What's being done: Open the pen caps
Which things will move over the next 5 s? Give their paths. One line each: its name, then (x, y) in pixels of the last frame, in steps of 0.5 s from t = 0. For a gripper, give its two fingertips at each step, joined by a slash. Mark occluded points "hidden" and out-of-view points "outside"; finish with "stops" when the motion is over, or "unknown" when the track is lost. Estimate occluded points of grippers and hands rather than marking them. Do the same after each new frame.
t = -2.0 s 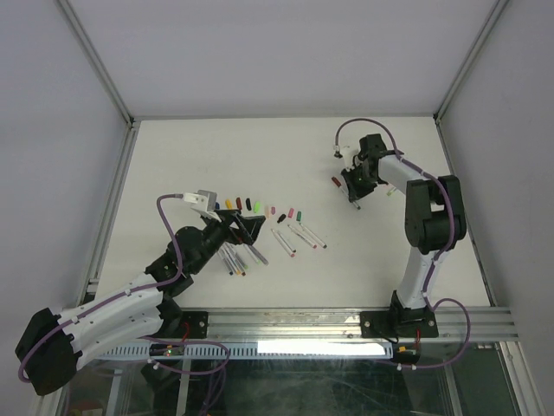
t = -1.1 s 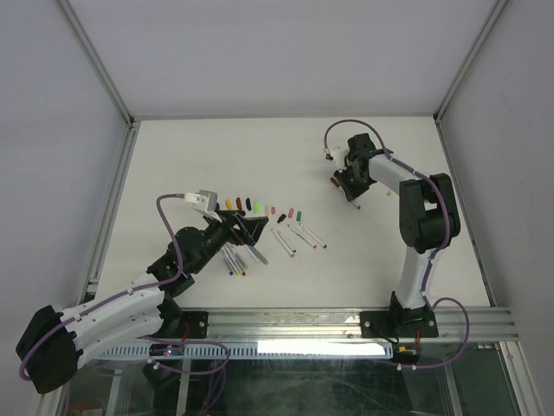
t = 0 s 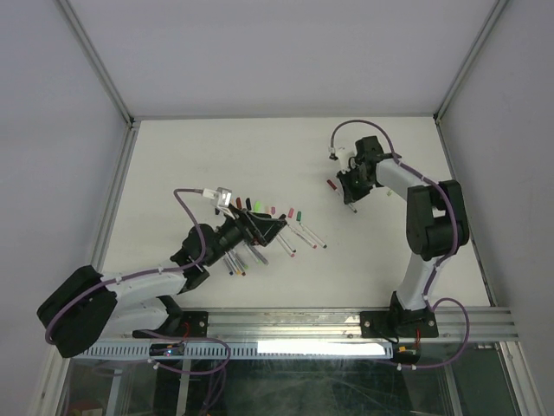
white pen body with brown tip: (343, 198) (336, 197) (332, 193) (330, 193) (327, 196) (314, 203) (287, 216) (294, 229) (299, 231) (300, 225) (301, 219)
reddish-brown pen cap: (332, 184) (325, 182) (322, 179) (319, 179) (317, 180) (305, 186) (278, 196) (286, 210) (280, 200) (260, 171) (240, 143)
robot's left gripper: (270, 215)/(285, 220) (297, 200)/(312, 199) (306, 181)/(321, 174) (311, 178)/(321, 172) (320, 175)/(320, 174) (308, 185)/(309, 185) (280, 191)/(281, 191) (290, 207)/(291, 208) (298, 204)/(299, 205) (298, 192)/(299, 192) (253, 137)/(254, 138)
robot's right gripper: (347, 201)/(347, 201) (340, 201)/(340, 201) (334, 196)/(334, 196) (332, 196)/(332, 196) (329, 198)/(329, 198) (323, 197)/(330, 192) (323, 200)/(327, 185) (320, 218)/(323, 201) (306, 229)/(308, 214) (300, 225)/(300, 225) (298, 220)/(298, 220)

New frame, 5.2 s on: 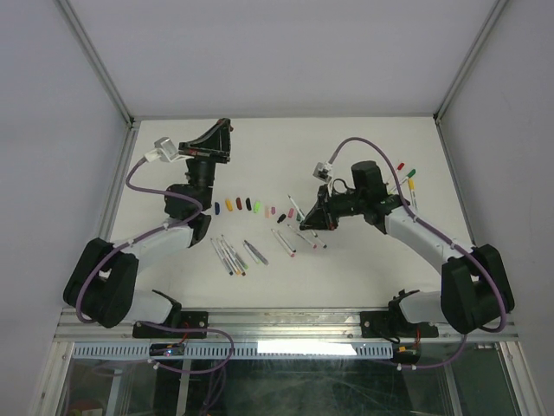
white pen body with brown tip: (302, 216) (318, 215) (331, 228) (333, 236) stops
reddish-brown pen cap: (231, 129) (238, 171) (248, 186) (263, 198) (282, 206) (295, 208) hidden hidden hidden (312, 209) (312, 209)
robot's left gripper: (225, 119)/(227, 119) (235, 162)/(236, 162) (248, 179)/(248, 179) (265, 192)/(266, 192) (283, 199)/(284, 199) (303, 201)/(304, 201) (314, 206)/(316, 205) (310, 209)/(314, 209) (308, 209)/(314, 209) (308, 198)/(315, 199) (266, 199)/(291, 207)
robot's right gripper: (300, 225)/(300, 225) (319, 223)/(319, 222) (335, 237)/(335, 237) (336, 243)/(341, 240) (336, 242)/(341, 239) (339, 234)/(344, 231) (345, 227)/(351, 224) (347, 225)/(353, 222) (347, 224)/(353, 221) (351, 216)/(358, 213) (369, 196)/(388, 191)

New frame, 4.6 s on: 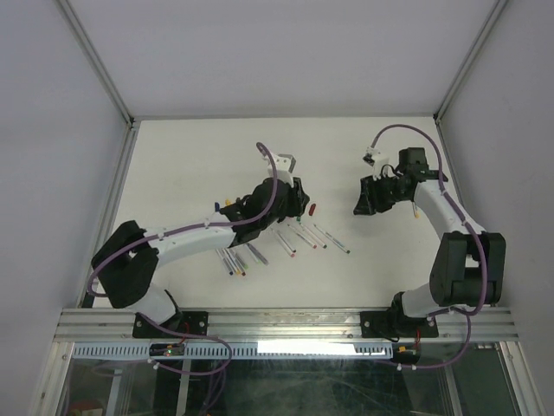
white pen body with yellow end: (414, 199) (414, 199) (414, 199) (413, 200) (411, 201) (410, 201) (394, 193) (377, 184) (360, 184) (345, 189) (337, 192)
yellow pen cap: hidden hidden hidden hidden hidden (405, 185) (388, 176) (371, 167) hidden hidden hidden
white pen with green cap: hidden (402, 182) (402, 182) (398, 180) (392, 177) (388, 174) hidden hidden hidden hidden hidden
robot's left gripper: (300, 196)/(308, 198) (258, 201)/(287, 210) (240, 207)/(268, 217) (239, 207)/(267, 217) (238, 207)/(266, 216) (241, 207)/(269, 217) (270, 210)/(292, 221) (304, 191)/(317, 189) (322, 176)/(332, 174) (328, 169)/(335, 168) (334, 170)/(334, 170)
robot's right gripper: (355, 212)/(362, 209) (375, 189)/(399, 184) (401, 196)/(421, 195) (408, 204)/(422, 202) (411, 205)/(412, 205) (412, 206)/(412, 206) (403, 209)/(403, 209) (385, 192)/(385, 192) (353, 187)/(353, 187) (341, 193)/(341, 193) (338, 195)/(338, 195)

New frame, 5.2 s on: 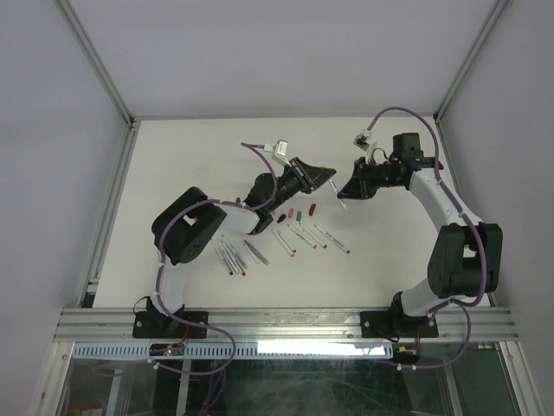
white pen body with yellow end: (337, 192) (336, 198) (333, 197) (336, 209) (346, 213) (349, 218) (350, 222) (351, 224) (350, 224) (348, 227) (347, 228)
yellow pen cap: hidden (325, 179) (323, 178) (244, 117) (244, 166) (251, 194) (256, 204) (260, 207) (261, 208) (263, 209) (271, 214)
robot's left gripper: (334, 171)/(335, 170) (335, 179)/(336, 179) (330, 173)/(330, 173) (253, 112)/(254, 111) (253, 167)/(255, 167) (259, 196)/(261, 196) (262, 205)/(264, 206) (266, 208)/(267, 208) (268, 209)/(269, 209) (268, 210)/(270, 210) (274, 215)/(275, 215)
robot's right gripper: (338, 196)/(338, 195) (327, 204)/(334, 198) (325, 200)/(326, 199) (327, 211)/(328, 211) (342, 217)/(343, 216) (344, 223)/(345, 222) (345, 226)/(346, 225) (345, 227)/(346, 226) (345, 227)/(346, 227) (343, 230)/(345, 228) (341, 231)/(346, 228)

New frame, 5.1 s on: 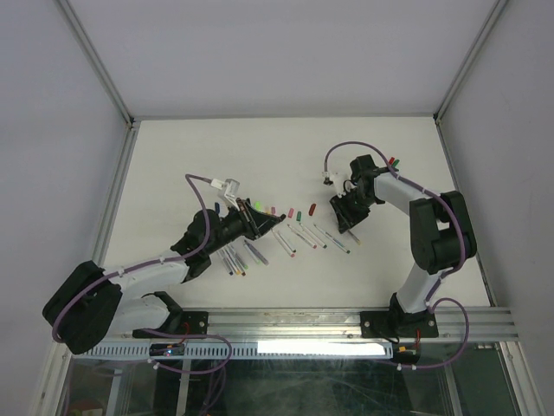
yellow pen cap: (274, 215) (289, 216) (308, 214) (316, 209) (321, 208) hidden hidden hidden hidden (328, 202) (328, 202)
robot's left gripper: (278, 217)/(279, 218) (296, 218)/(298, 218) (315, 216)/(317, 217) (321, 212)/(323, 213) (325, 211)/(327, 212) (336, 200)/(338, 201) (325, 200)/(327, 200) (322, 200)/(327, 202) (321, 194)/(332, 197) (278, 205)/(303, 220) (258, 220)/(282, 235)
robot's right gripper: (341, 231)/(346, 227) (341, 226)/(348, 221) (346, 219)/(353, 215) (349, 217)/(356, 213) (351, 216)/(359, 212) (367, 202)/(377, 199) (370, 200)/(380, 197) (375, 197)/(386, 195) (382, 190)/(396, 189) (387, 174)/(408, 178) (381, 174)/(401, 179)

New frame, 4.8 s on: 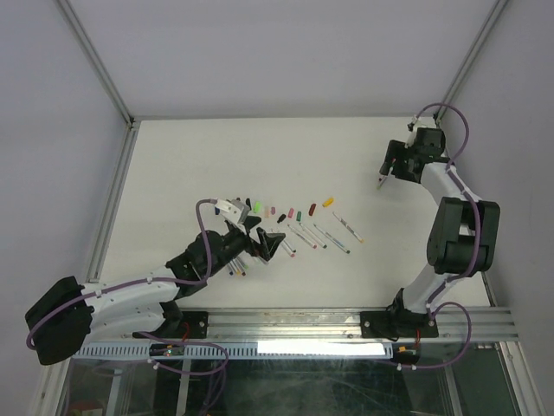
white pen with green cap: (388, 174) (388, 174) (389, 174) (390, 173) (394, 174) (402, 177) (404, 183) (398, 190) (386, 186) (360, 182) (342, 180)
robot's left gripper: (261, 218)/(284, 233) (258, 219)/(282, 233) (258, 219)/(282, 233) (258, 219)/(282, 233) (257, 218)/(281, 232) (257, 218)/(281, 232) (261, 218)/(283, 232) (297, 217)/(314, 229) (316, 210)/(333, 214) (326, 181)/(339, 178) (332, 170)/(340, 165)
robot's right gripper: (382, 171)/(402, 175) (380, 177)/(399, 182) (375, 180)/(390, 183) (384, 184)/(388, 184) (401, 190)/(403, 190) (401, 182)/(408, 184) (406, 183)/(407, 183) (398, 190)/(399, 191) (386, 185)/(387, 185) (357, 182)/(357, 182) (340, 182)/(341, 182)

